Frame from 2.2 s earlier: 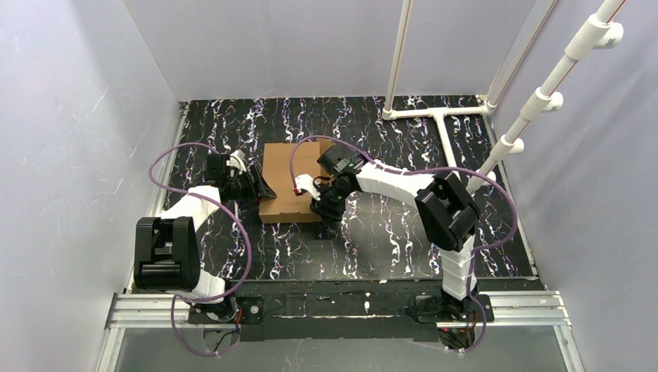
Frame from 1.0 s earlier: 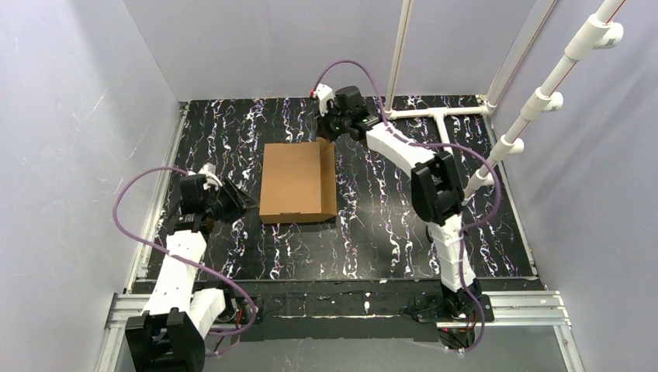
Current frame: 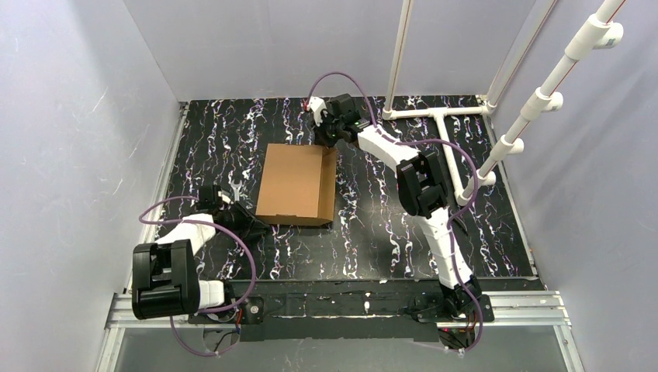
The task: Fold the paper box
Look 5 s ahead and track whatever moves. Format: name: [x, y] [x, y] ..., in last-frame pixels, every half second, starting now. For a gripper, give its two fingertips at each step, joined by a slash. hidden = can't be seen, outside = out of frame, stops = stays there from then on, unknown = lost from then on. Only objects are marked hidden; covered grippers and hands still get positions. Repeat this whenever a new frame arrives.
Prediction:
brown cardboard box: [297, 185] [300, 193] [303, 200] stops
robot's left gripper: [264, 231]/[268, 225] [259, 227]/[263, 222] [239, 207]/[262, 194] [245, 179]/[267, 175] [250, 178]/[270, 175] [255, 181]/[273, 178] [256, 181]/[273, 178] [258, 185]/[275, 181] [257, 186]/[276, 182] [281, 165]/[304, 175] [310, 184]/[326, 203]
robot's right gripper: [315, 143]/[315, 143] [330, 165]/[330, 165] [347, 166]/[362, 144] [352, 195]/[364, 187] [353, 181]/[362, 178] [353, 182]/[359, 180] [354, 181]/[355, 180] stops

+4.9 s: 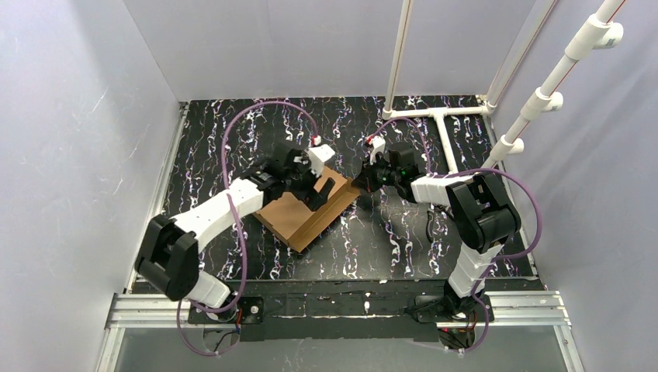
robot's left gripper: [306, 180]/[325, 200] [316, 185]/[328, 202] [317, 188]/[324, 196] stops

